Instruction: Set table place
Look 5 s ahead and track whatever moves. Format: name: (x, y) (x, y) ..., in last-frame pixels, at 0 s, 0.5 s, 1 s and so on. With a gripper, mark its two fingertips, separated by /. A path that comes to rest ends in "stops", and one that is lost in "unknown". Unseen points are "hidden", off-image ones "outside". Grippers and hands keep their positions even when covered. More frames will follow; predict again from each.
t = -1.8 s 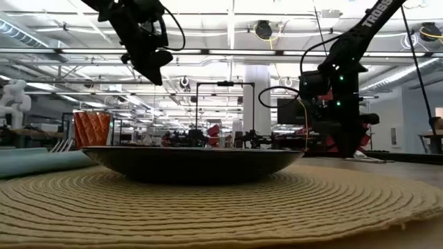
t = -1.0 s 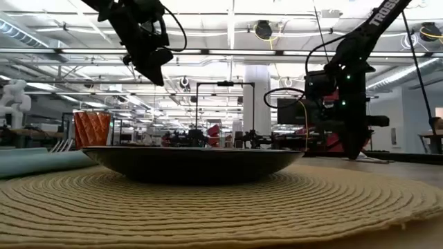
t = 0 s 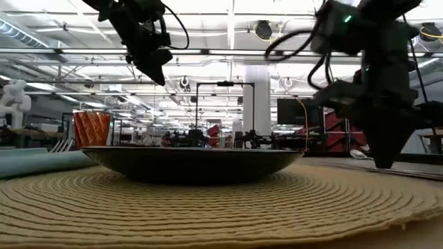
silver table knife: (383, 171) (395, 174) (397, 174) (399, 174) (402, 174) (402, 174) (401, 174) stops
right gripper: (379, 168)/(387, 169) (411, 173)/(421, 174) (409, 173)/(421, 175) (395, 156)/(410, 160) (376, 114)/(392, 120) (400, 158)/(417, 161) (404, 168)/(423, 170) (407, 174)/(427, 175) (408, 176)/(428, 176) stops

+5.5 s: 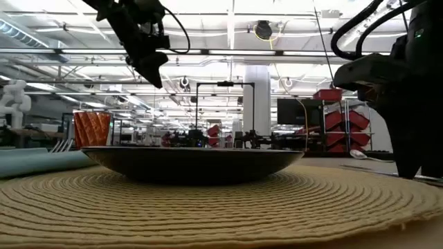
silver spoon: (368, 158) (368, 158) (368, 158) (368, 158) (368, 158) (368, 158) (365, 158) (357, 158) (375, 162) (431, 163) (420, 165)
right gripper: (405, 178)/(431, 177) (365, 96)/(382, 98) (364, 116)/(380, 116) (364, 135)/(378, 133) (364, 148)/(377, 145) (363, 155)/(376, 153) (360, 160)/(371, 158) (354, 160)/(359, 160) (370, 165)/(375, 165) (442, 166)/(442, 167) (442, 172)/(442, 174)

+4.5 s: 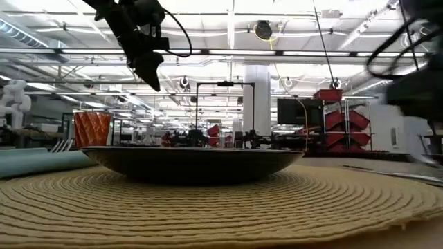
silver spoon: (431, 163) (420, 165) (411, 166) stops
left gripper: (156, 91)/(160, 90) (159, 91)/(162, 89) (158, 91)/(161, 90) (157, 91)/(161, 90) (157, 91)/(161, 90) (156, 92)/(159, 91) (136, 101)/(138, 100) (107, 107)/(110, 107) (102, 101)/(107, 100) (108, 113)/(112, 113) (103, 115)/(107, 114)
right gripper: (442, 166)/(442, 167) (442, 172)/(442, 174) (435, 175)/(442, 176) (437, 176)/(442, 177) (427, 165)/(441, 168) (404, 138)/(428, 143) (273, 99)/(283, 104) (271, 131)/(278, 134) stops

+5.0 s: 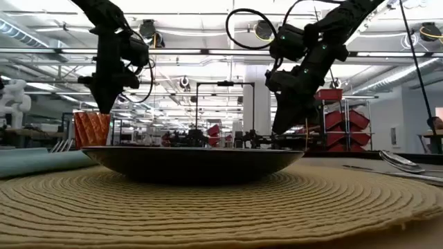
orange textured cup: (92, 133) (91, 133) (91, 133) (91, 133) (111, 130) (157, 126) (182, 127) (188, 125) (189, 131) stops
left gripper: (103, 115)/(107, 114) (104, 114)/(108, 113) (105, 111)/(109, 111) (103, 116)/(107, 115) (117, 124)/(121, 122) (159, 120)/(161, 118) (181, 121)/(183, 118) (186, 119)/(188, 117) (187, 115)/(191, 112) (178, 72)/(181, 70) outside
right gripper: (273, 131)/(279, 135) (273, 131)/(279, 135) (273, 131)/(279, 135) (273, 131)/(279, 135) (273, 131)/(279, 135) (272, 130)/(278, 135) (271, 130)/(278, 134) (273, 131)/(279, 135) (273, 131)/(280, 135) (273, 131)/(280, 135) (252, 104)/(257, 109)

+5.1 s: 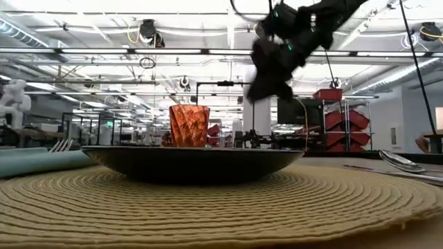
orange textured cup: (189, 132) (189, 132) (190, 131) (206, 118) (262, 93) (292, 113) (297, 126) (295, 131) stops
left gripper: outside (84, 39)/(108, 33) (113, 55)/(116, 47) (114, 54)/(116, 45) (116, 52)/(119, 43) (121, 47)/(125, 38) (127, 50)/(131, 41) (129, 51)/(132, 42) (130, 45)/(133, 36) (125, 37)/(128, 28) (109, 29)/(113, 19)
right gripper: (246, 98)/(252, 102) (215, 78)/(223, 86) (197, 108)/(209, 114) (215, 122)/(218, 124) (266, 95)/(269, 97) (295, 115)/(297, 118) (300, 127)/(304, 128) (295, 127)/(301, 131) (294, 77)/(299, 84) (326, 25)/(335, 28) (356, 4)/(372, 1)

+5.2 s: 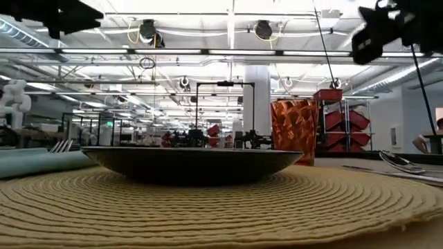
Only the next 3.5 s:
left gripper: (100, 26)/(104, 15) (107, 41)/(108, 31) (115, 56)/(113, 46) (119, 65)/(116, 55) stops
right gripper: (359, 8)/(377, 1) (354, 20)/(372, 11) (350, 33)/(367, 21) (345, 38)/(361, 25) (348, 36)/(361, 24) (356, 47)/(372, 35) (360, 52)/(376, 41) (360, 52)/(377, 42)

